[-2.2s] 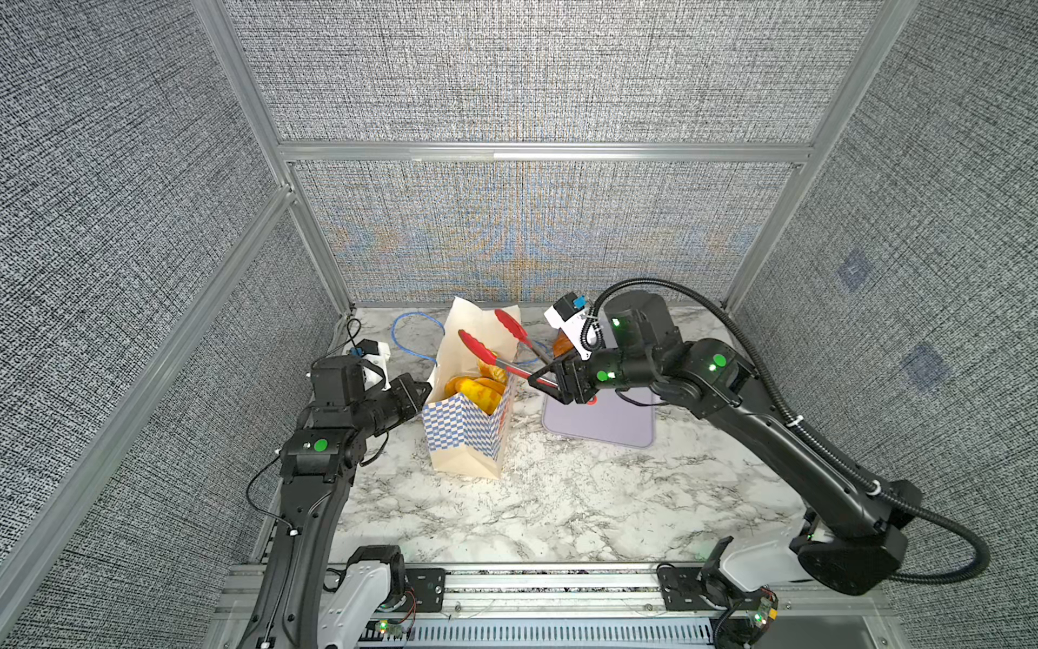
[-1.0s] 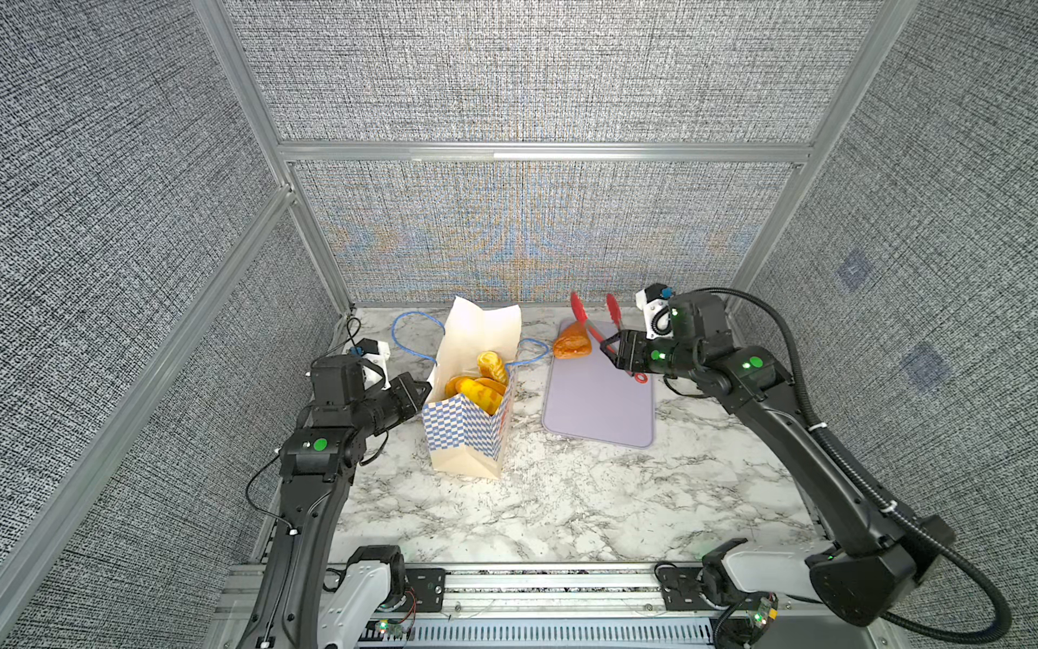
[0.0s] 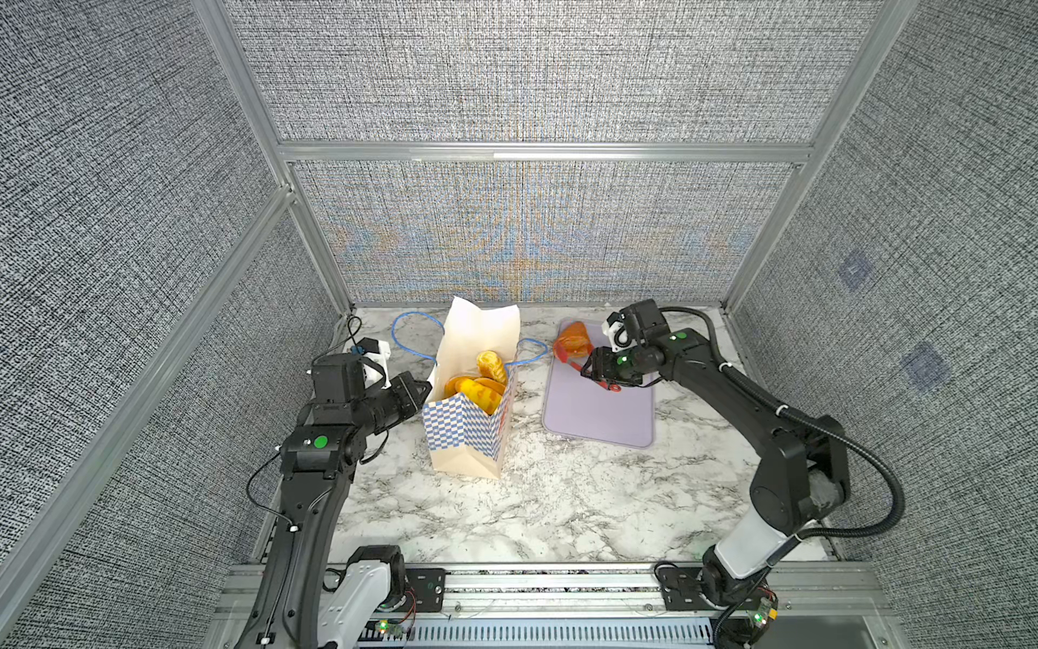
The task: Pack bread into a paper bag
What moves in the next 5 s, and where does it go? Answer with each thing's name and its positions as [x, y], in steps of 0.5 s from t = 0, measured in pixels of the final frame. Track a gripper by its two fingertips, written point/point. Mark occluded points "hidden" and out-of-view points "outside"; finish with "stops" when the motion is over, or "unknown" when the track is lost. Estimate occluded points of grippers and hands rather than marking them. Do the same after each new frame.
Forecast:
red-tipped metal tongs: [587, 362] [579, 353] [573, 360] [573, 378] [572, 379] [571, 380] [571, 379] [573, 378] [576, 372] [580, 365] [589, 364]
robot's right gripper: [582, 373]/[602, 376] [576, 360]/[599, 364] [569, 350]/[593, 355] [571, 356]/[594, 360] [571, 369]/[596, 372] [560, 397]/[588, 394] [561, 396]/[589, 393] [563, 395]/[591, 393] [574, 392]/[590, 390] [581, 379]/[594, 378] [593, 380]/[606, 379]

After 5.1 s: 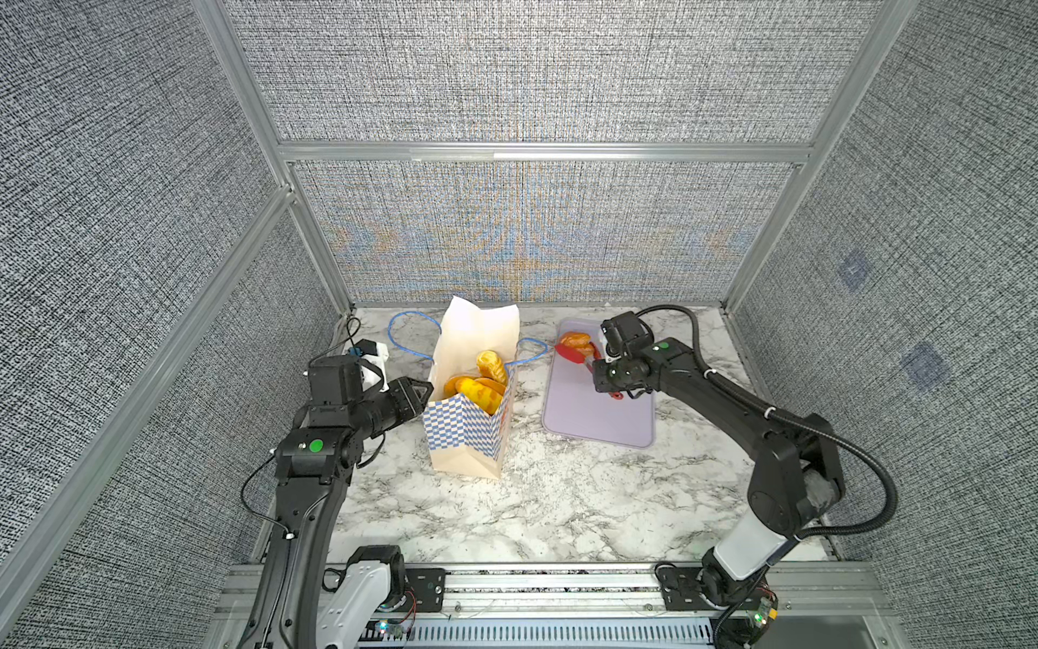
red-tipped metal tongs: [590, 363] [602, 347] [582, 328] [543, 347] [520, 357] [522, 356] [522, 355] [521, 354] [595, 310] [693, 388] [695, 418]
triangular orange-brown pastry: [577, 346] [581, 316] [549, 285] [503, 309] [480, 323] [485, 327] [489, 347] [477, 368] stops
robot's left gripper: [420, 392]/[432, 386] [421, 392]/[431, 386] [422, 390]/[432, 384] [422, 390]/[432, 385] [422, 390]/[431, 385] [422, 390]/[432, 385] [422, 390]/[432, 385] [421, 390]/[431, 385] [400, 369]/[430, 356] [364, 401]/[404, 384] [365, 406]/[401, 384]
robot's right gripper: [596, 380]/[610, 379] [614, 363]/[628, 361] [591, 346]/[606, 341] [543, 375]/[557, 366] [535, 382]/[554, 368] [535, 382]/[556, 366] [535, 381]/[557, 364] [533, 381]/[556, 362] [599, 339]/[627, 329] [684, 398]/[710, 407] [686, 427]/[715, 440]

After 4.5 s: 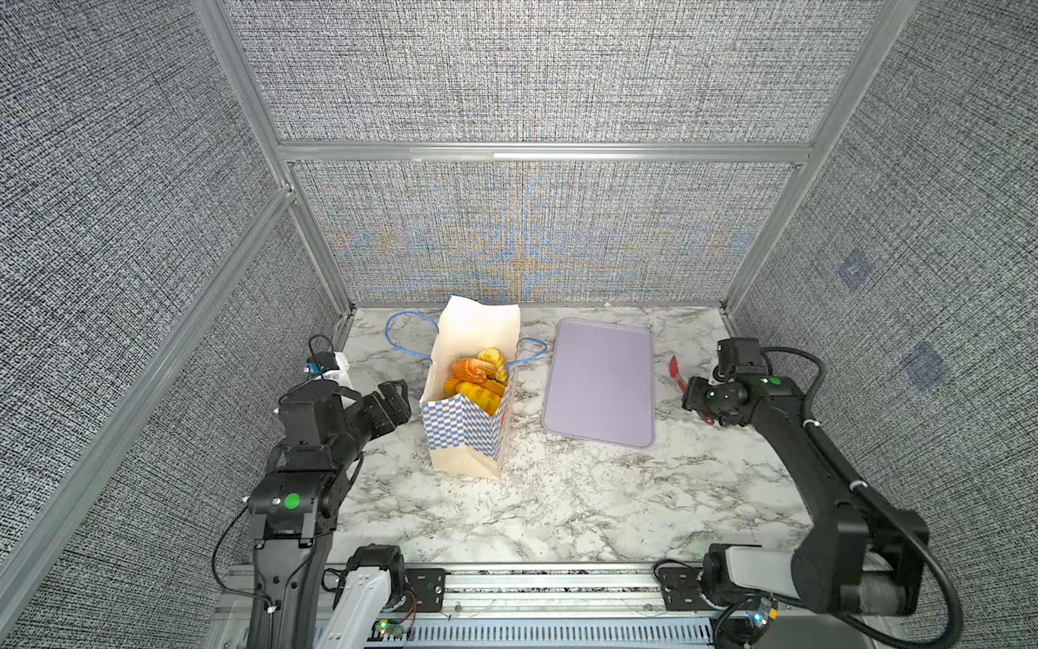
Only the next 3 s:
red-tipped metal tongs: [693, 388] [695, 418] stops
robot's left gripper: [364, 401]/[404, 384] [365, 406]/[401, 384] [344, 393]/[385, 366] [330, 412]/[372, 388] [352, 409]/[392, 394] [369, 397]/[409, 390] [373, 394]/[412, 388]
robot's right gripper: [684, 398]/[710, 407] [686, 427]/[715, 440] [697, 388]/[733, 408] [713, 372]/[756, 390] [673, 408]/[714, 414] [649, 393]/[688, 392] [650, 394]/[689, 393]

